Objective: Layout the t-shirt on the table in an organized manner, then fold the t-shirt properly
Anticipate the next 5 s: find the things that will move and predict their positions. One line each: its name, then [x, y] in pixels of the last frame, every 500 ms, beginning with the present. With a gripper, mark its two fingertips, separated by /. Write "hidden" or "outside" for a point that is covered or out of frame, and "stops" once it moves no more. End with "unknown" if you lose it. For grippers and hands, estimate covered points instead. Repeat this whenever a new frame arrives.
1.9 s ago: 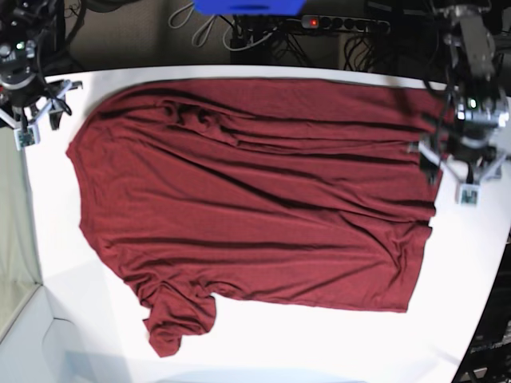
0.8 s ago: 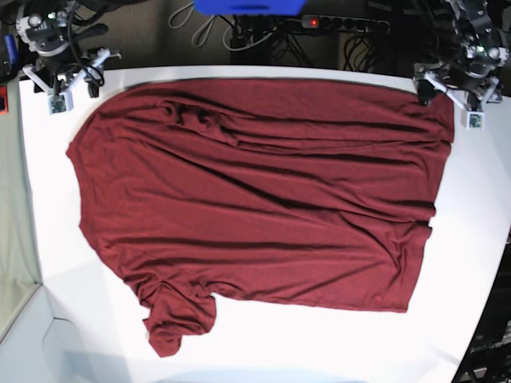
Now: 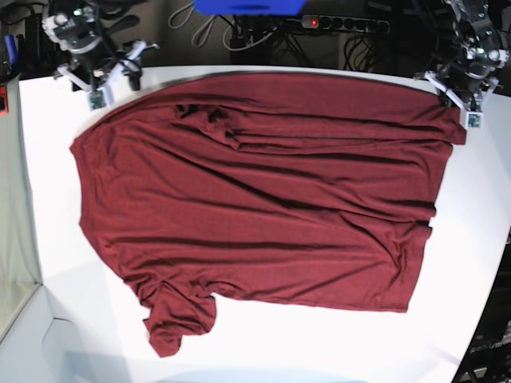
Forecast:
dark red t-shirt: [258, 195] [258, 195] [258, 195] [258, 195] [259, 195] [259, 195] [260, 195] [260, 195] [260, 198] [259, 201] [257, 208]
robot's left gripper: [447, 103]/[441, 102] [446, 103]/[441, 102] [446, 101]/[441, 100] [446, 101]/[441, 100] [446, 101]/[441, 100] [443, 113]/[437, 113] [448, 117]/[442, 116] [469, 101]/[439, 99] [460, 104]/[437, 105] [446, 108]/[445, 108] [459, 126]/[457, 126]
robot's right gripper: [133, 90]/[107, 96] [165, 85]/[140, 94] [169, 88]/[144, 96] [174, 95]/[149, 103] [165, 101]/[162, 102] [155, 106]/[153, 106] [152, 114]/[149, 115] [152, 114]/[150, 115] [152, 114]/[150, 115] [152, 115]/[150, 116] [150, 119]/[148, 119]

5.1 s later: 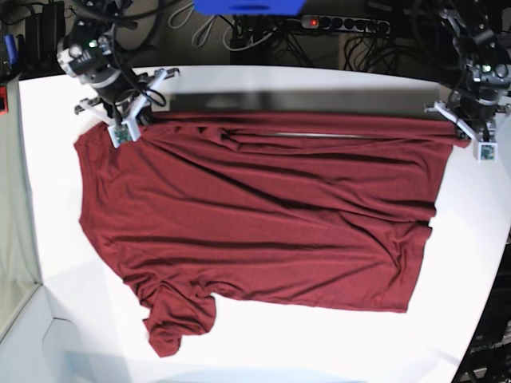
dark red t-shirt: [257, 210] [256, 216] [255, 220] [255, 220] [255, 220] [255, 220] [255, 216] [255, 208] [255, 205] stops
robot's left gripper: [462, 137]/[460, 137] [460, 190]/[458, 190] [434, 185]/[432, 185] [417, 190]/[409, 188] [469, 173]/[433, 166] [450, 143]/[415, 137] [427, 144]/[425, 144] [446, 139]/[444, 139] [449, 136]/[447, 136] stops
robot's right gripper: [150, 121]/[147, 122] [141, 145]/[139, 146] [137, 169]/[135, 170] [134, 177]/[131, 178] [134, 176]/[132, 176] [133, 175]/[131, 176] [137, 152]/[134, 153] [136, 122]/[134, 123] [133, 113]/[131, 114] [134, 112]/[114, 121] [149, 120]/[129, 127]

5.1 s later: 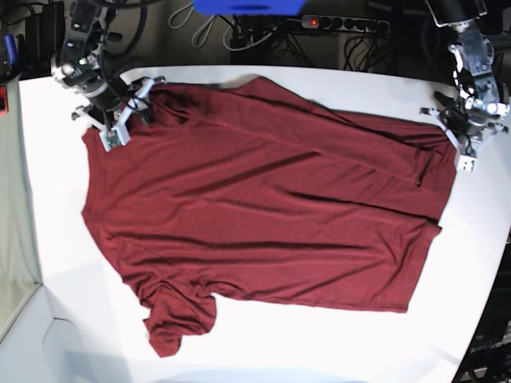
robot's left gripper: [451, 134]/[450, 134] [453, 125]/[451, 125] stops
robot's right gripper: [152, 120]/[133, 126] [139, 108]/[120, 114] [131, 121]/[110, 128] [150, 83]/[129, 90] [165, 79]/[144, 86] [165, 79]/[158, 82] [152, 103]/[150, 103] [138, 143]/[136, 144] [150, 122]/[136, 129] [214, 93]/[199, 101] [261, 86]/[239, 104]

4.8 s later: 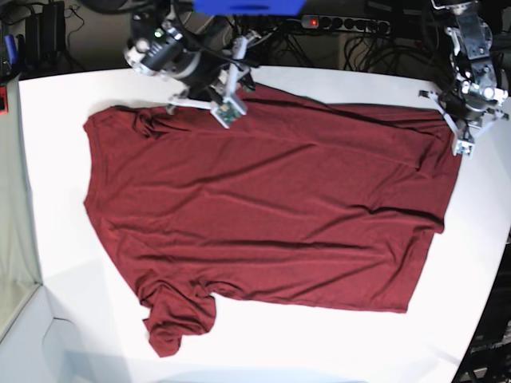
dark red t-shirt: [259, 203] [259, 203] [259, 203] [259, 202] [258, 206] [254, 212] [250, 213] [249, 217] stops
robot's left gripper: [453, 122]/[451, 121] [452, 122]/[451, 121] [452, 122]/[450, 122] [452, 131]/[451, 131] [459, 148]/[458, 148] [471, 194]/[469, 193] [439, 233]/[437, 232] [442, 242]/[440, 242] [434, 241]/[433, 240] [433, 232]/[431, 232] [433, 231]/[431, 230]
robot's right gripper: [254, 91]/[240, 102] [267, 89]/[241, 109] [276, 82]/[257, 96] [255, 90]/[253, 91] [242, 114]/[240, 116] [237, 139]/[235, 140] [232, 172]/[230, 174] [235, 198]/[233, 199] [224, 178]/[203, 197] [178, 136]/[157, 151] [181, 116]/[160, 131]

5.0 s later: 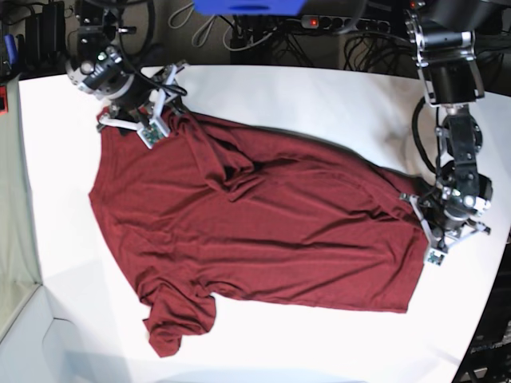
dark red t-shirt: [248, 217] [248, 217] [249, 222] [250, 223] [250, 223] [250, 223] [251, 223] [255, 217] [259, 210] [262, 198] [257, 175]
robot's left gripper: [433, 231]/[431, 230] [433, 230]/[431, 230] [433, 230]/[431, 230] [432, 230]/[431, 230] [433, 230]/[431, 230] [435, 216]/[419, 210] [479, 211]/[444, 205] [444, 210]/[419, 208] [456, 179]/[440, 177] [458, 125]/[441, 120] [453, 98]/[435, 93]
robot's right gripper: [181, 116]/[160, 131] [181, 125]/[179, 126] [160, 173]/[158, 174] [153, 170]/[142, 176] [139, 153]/[122, 163] [144, 140]/[121, 153] [147, 140]/[124, 153] [158, 147]/[136, 158] [144, 133]/[123, 145] [133, 116]/[112, 128] [97, 104]/[75, 113]

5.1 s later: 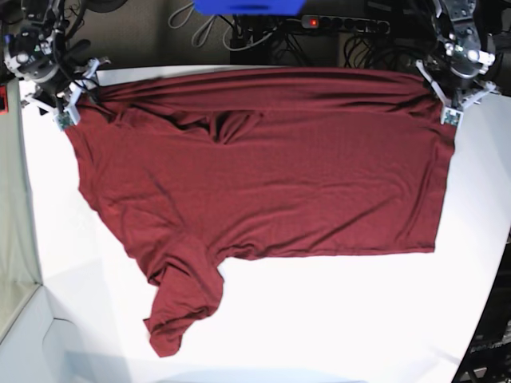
robot's left gripper: [454, 97]/[436, 91] [477, 107]/[459, 103] [492, 161]/[473, 159] [487, 215]/[469, 216] [462, 246]/[446, 248] [448, 235]/[427, 239] [434, 238]/[422, 240] [429, 239]/[428, 239] [424, 241]/[423, 242] [443, 254]/[442, 254] [449, 245]/[448, 245]
robot's right gripper: [94, 103]/[72, 113] [91, 113]/[67, 123] [95, 177]/[71, 186] [119, 245]/[97, 253] [137, 256]/[116, 262] [138, 254]/[117, 260] [148, 245]/[128, 251] [143, 244]/[139, 245] [122, 254]/[121, 254] [111, 247]/[110, 247] [102, 225]/[101, 225]

